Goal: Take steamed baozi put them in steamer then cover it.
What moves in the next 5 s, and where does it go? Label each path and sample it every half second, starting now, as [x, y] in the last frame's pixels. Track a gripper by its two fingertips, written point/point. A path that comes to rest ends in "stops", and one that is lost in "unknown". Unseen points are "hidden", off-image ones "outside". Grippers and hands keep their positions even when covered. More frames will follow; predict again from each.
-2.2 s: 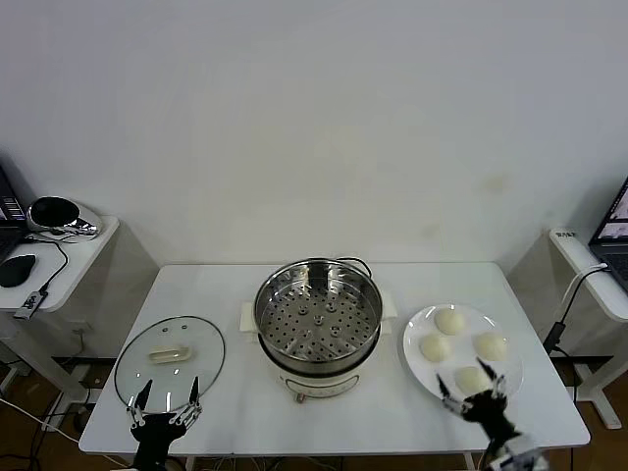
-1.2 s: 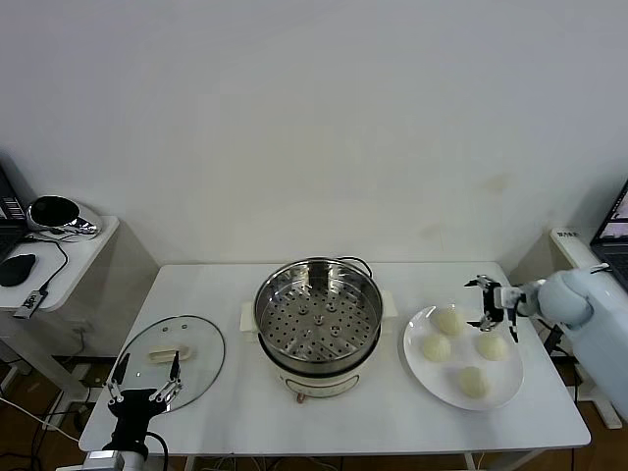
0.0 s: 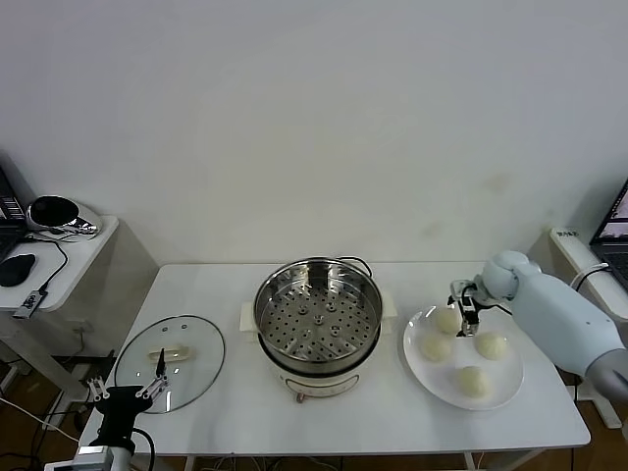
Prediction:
white baozi: [449, 321] [448, 322] [452, 309] [411, 262] [368, 246] [324, 275] [316, 284] stops
robot's left gripper: [109, 330]/[159, 329] [107, 329]/[158, 328] [112, 326]/[162, 326] [117, 321]/[166, 322] [110, 323]/[161, 323] [105, 324]/[156, 322] [104, 324]/[155, 323] [103, 324]/[155, 322] [109, 318]/[160, 317] [113, 317]/[164, 317] [108, 322]/[159, 322]
robot's right gripper: [448, 293]/[455, 321] [448, 297]/[454, 319] [449, 271]/[456, 294] [404, 216]/[414, 241] [321, 231]/[340, 252] [306, 259]/[329, 272] [300, 270]/[324, 280] [297, 262]/[330, 276] [354, 239]/[381, 267] [441, 266]/[459, 303] [453, 297]/[468, 333]

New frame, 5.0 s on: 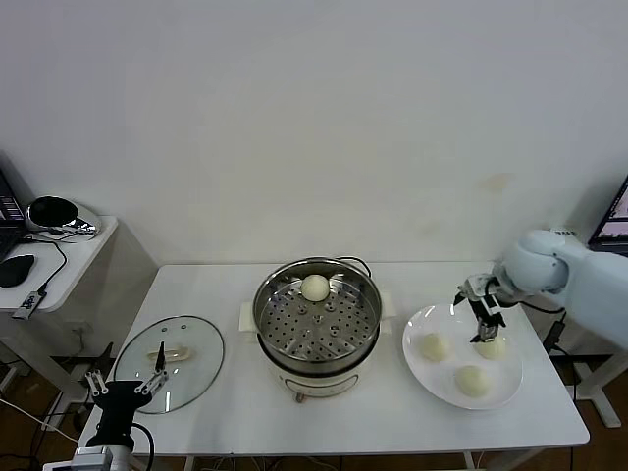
white baozi: [435, 346] [435, 346] [435, 346] [435, 344] [442, 323] [410, 276] [337, 275] [311, 287] [300, 299] [288, 311] [286, 313]
robot's left gripper: [108, 322]/[159, 322] [105, 324]/[156, 324] [104, 326]/[155, 325] [103, 328]/[154, 327] [107, 324]/[157, 324] [117, 319]/[166, 319] [114, 320]/[163, 320] [108, 320]/[158, 319] [109, 319]/[159, 318] [116, 315]/[166, 315] [124, 314]/[173, 315]
robot's right gripper: [453, 297]/[468, 333] [437, 313]/[449, 347] [427, 317]/[438, 350] [429, 319]/[437, 344] [436, 292]/[444, 318] [391, 240]/[399, 269] [317, 255]/[321, 283] [289, 278]/[291, 305] [281, 283]/[283, 315] [312, 260]/[318, 296] [412, 274]/[426, 311]

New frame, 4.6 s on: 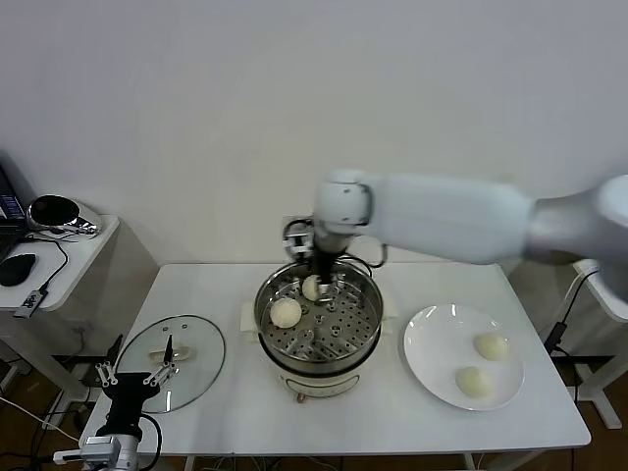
white baozi: [472, 381] [472, 381] [472, 381] [472, 381] [473, 380] [476, 368] [461, 311] [385, 285] [335, 308] [315, 332] [314, 342]
robot's left gripper: [119, 314]/[168, 315] [124, 315]/[173, 316] [119, 319]/[169, 320] [111, 321]/[163, 322] [109, 319]/[161, 320] [111, 317]/[163, 318] [117, 313]/[169, 315] [111, 314]/[163, 314] [101, 315]/[153, 314] stops
robot's right gripper: [331, 259]/[339, 295] [429, 281]/[444, 319] [472, 324]/[488, 362] [476, 346]/[491, 383] [466, 351]/[479, 387] [471, 345]/[481, 374] [448, 272]/[457, 300] [359, 258]/[375, 285] [305, 295]/[331, 316] [297, 321]/[328, 334] [291, 326]/[330, 338]

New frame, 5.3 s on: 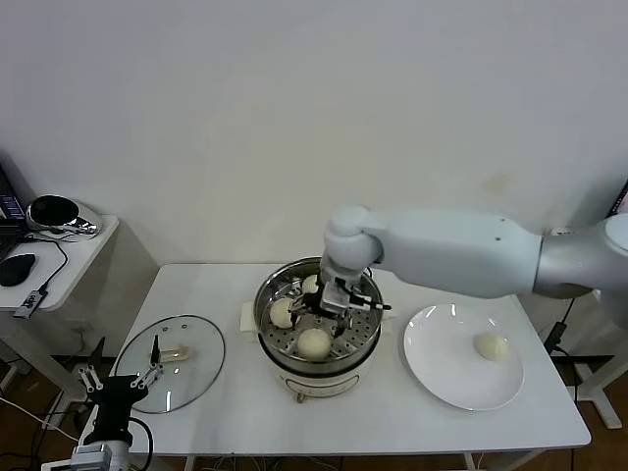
white baozi: [491, 345] [491, 345] [491, 345] [491, 345] [493, 345] [493, 336] [492, 323] [482, 307] [411, 270] [357, 290] [347, 311]
robot's left gripper: [100, 316]/[153, 315] [111, 308]/[162, 309] [123, 307]/[173, 310] [114, 311]/[166, 313] [111, 311]/[162, 313] [108, 313]/[160, 314] [106, 312]/[158, 314] [115, 309]/[166, 312] [120, 310]/[170, 313] [112, 310]/[163, 313] [103, 311]/[155, 312]
robot's right gripper: [296, 309]/[335, 323] [370, 260]/[396, 293] [459, 283]/[475, 321] [489, 308]/[501, 344] [490, 314]/[501, 348] [486, 315]/[496, 348] [489, 316]/[496, 340] [473, 271]/[479, 297] [394, 244]/[398, 272] [350, 271]/[353, 299] [347, 289]/[350, 316]

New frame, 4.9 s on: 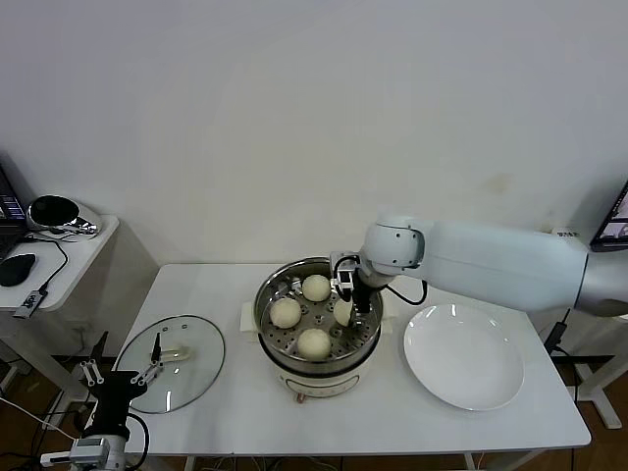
robot's left gripper: [104, 311]/[155, 312] [104, 310]/[155, 312] [108, 310]/[159, 312] [115, 314]/[166, 314] [118, 319]/[168, 323] [126, 320]/[155, 341] [150, 320]/[160, 345] [161, 307]/[166, 331] [162, 302]/[166, 323] [163, 309]/[165, 316] [161, 312]/[162, 314]
robot's right gripper: [346, 288]/[349, 315] [345, 283]/[348, 318] [346, 261]/[345, 299] [344, 223]/[323, 257] [441, 257]/[403, 274] [552, 309]/[503, 307] [604, 336]/[549, 327] [624, 352]/[566, 341] [625, 360]/[567, 349] [624, 363]/[567, 352] [624, 366]/[567, 355]

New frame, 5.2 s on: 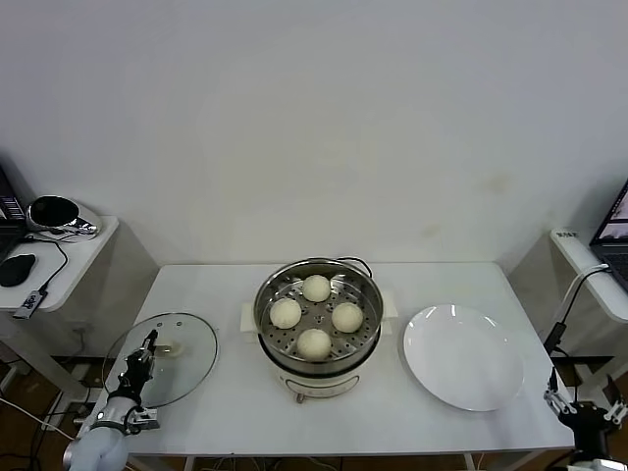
glass lid with cream handle: [161, 360] [141, 349] [154, 329] [211, 307] [266, 298] [298, 298] [312, 303] [319, 308] stops
robot's left gripper: [156, 309]/[156, 311] [132, 299]/[134, 301] [129, 264]/[131, 267] [207, 246]/[209, 249] [265, 240]/[266, 243] [296, 241]/[296, 244] [309, 248]/[309, 250] [317, 254]/[318, 257] [318, 255]/[318, 258] [312, 252]/[314, 267] [261, 260]/[286, 289]
robot's right gripper: [622, 364]/[565, 354] [605, 359]/[550, 350] [582, 355]/[529, 349] [558, 351]/[508, 346] [541, 351]/[493, 348] [538, 354]/[491, 351] [535, 354]/[487, 352] stops

